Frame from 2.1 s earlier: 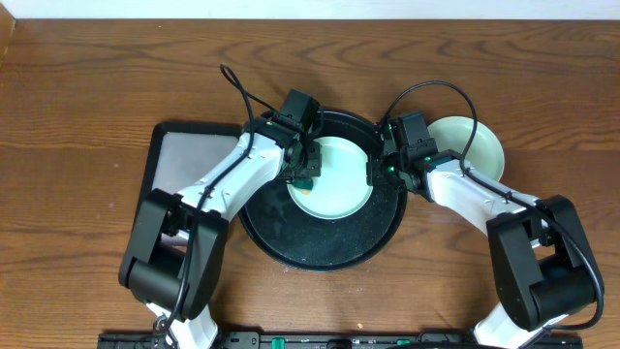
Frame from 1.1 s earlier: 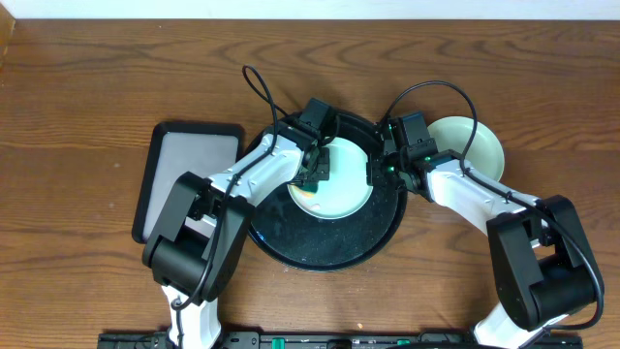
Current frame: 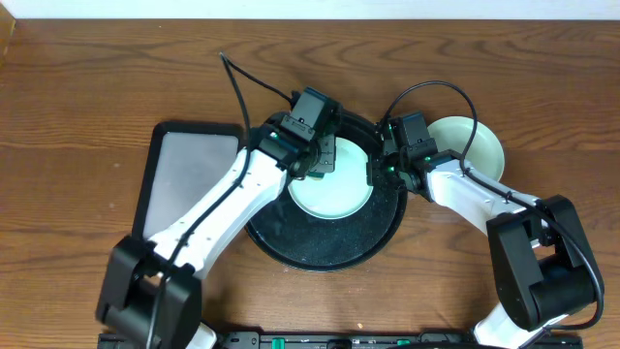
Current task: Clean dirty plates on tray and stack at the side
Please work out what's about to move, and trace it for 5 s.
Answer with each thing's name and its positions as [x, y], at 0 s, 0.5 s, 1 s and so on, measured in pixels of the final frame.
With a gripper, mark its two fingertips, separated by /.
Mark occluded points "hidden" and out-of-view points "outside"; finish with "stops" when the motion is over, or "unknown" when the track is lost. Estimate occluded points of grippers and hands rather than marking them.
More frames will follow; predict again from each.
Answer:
pale green plate: [330, 177] [330, 177] [330, 177] [330, 177] [330, 177] [330, 177] [326, 179] [315, 177] [277, 157] [240, 138] [204, 129]
green and yellow sponge: [319, 155] [312, 174] [313, 173] [319, 159] [250, 159] [180, 169] [169, 173] stops
robot's left gripper: [320, 152]/[323, 153] [308, 177]/[310, 178] [332, 193]/[334, 193] [346, 182]/[348, 182] [256, 149]/[258, 149] [162, 172]/[165, 170] [164, 173]/[167, 172] [167, 170]/[170, 169] [163, 171]/[166, 170] stops
robot's right gripper: [370, 167]/[370, 167] [370, 167]/[370, 167] [370, 167]/[370, 167] [369, 167]/[372, 167] [366, 169]/[377, 169] [363, 175]/[370, 174] [365, 173]/[366, 173] [357, 166]/[357, 166] [315, 137]/[315, 137] [282, 121]/[282, 121] [239, 111]/[239, 111]

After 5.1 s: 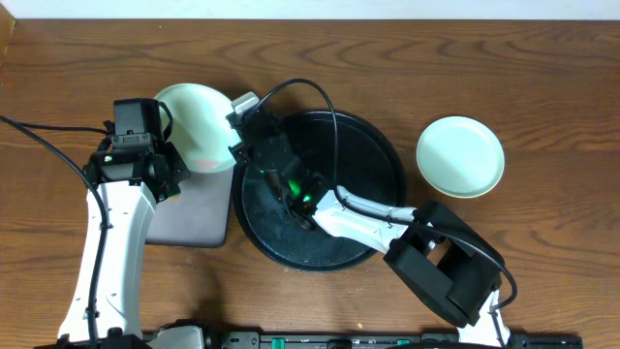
pale green plate: [197, 128] [189, 104] [192, 102] [254, 112] [356, 128] [457, 144] [460, 153] stops
green and yellow sponge: [169, 174] [169, 174] [169, 174] [169, 174] [169, 174] [169, 174] [169, 174] [169, 174] [181, 174] [193, 176] [201, 177]
robot's left gripper: [162, 172]/[165, 171] [162, 172]/[165, 171] [162, 172]/[165, 171] [162, 172]/[165, 171] [161, 173]/[165, 172] [161, 173]/[164, 172] [161, 173]/[164, 172] [162, 173]/[165, 171] [183, 169]/[186, 168] [197, 173]/[200, 173] [194, 173]/[212, 171]
robot's right gripper: [235, 105]/[235, 105] [228, 87]/[228, 87] [221, 81]/[221, 81] [249, 98]/[249, 98] [345, 96]/[345, 96] [511, 146]/[511, 146] [508, 153]/[518, 158] [446, 154]/[469, 160] [417, 164]/[443, 165] [415, 166]/[443, 166] [408, 168]/[450, 167]

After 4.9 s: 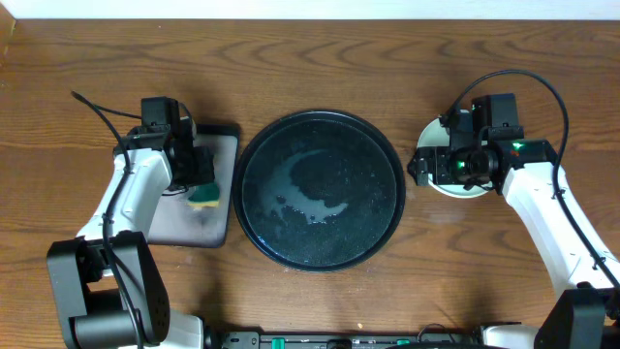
robot's left gripper: [195, 172]/[212, 171] [178, 151]/[213, 147] stops
robot's right gripper: [409, 168]/[450, 167] [408, 168]/[450, 167] [408, 168]/[450, 167] [408, 168]/[450, 167] [427, 139]/[476, 129] [466, 185]/[528, 174] [466, 190]/[525, 182] [450, 198]/[504, 193] stops

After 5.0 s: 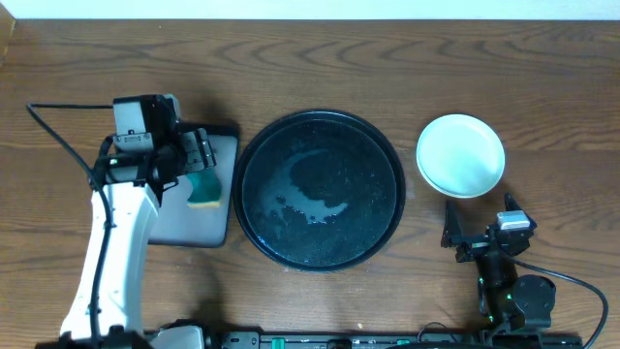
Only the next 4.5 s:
robot's left gripper: [175, 148]/[213, 144] [135, 140]/[186, 140] [136, 211]/[189, 211] [152, 223]/[202, 224] [152, 181]/[202, 185] [174, 197]/[215, 197] stops

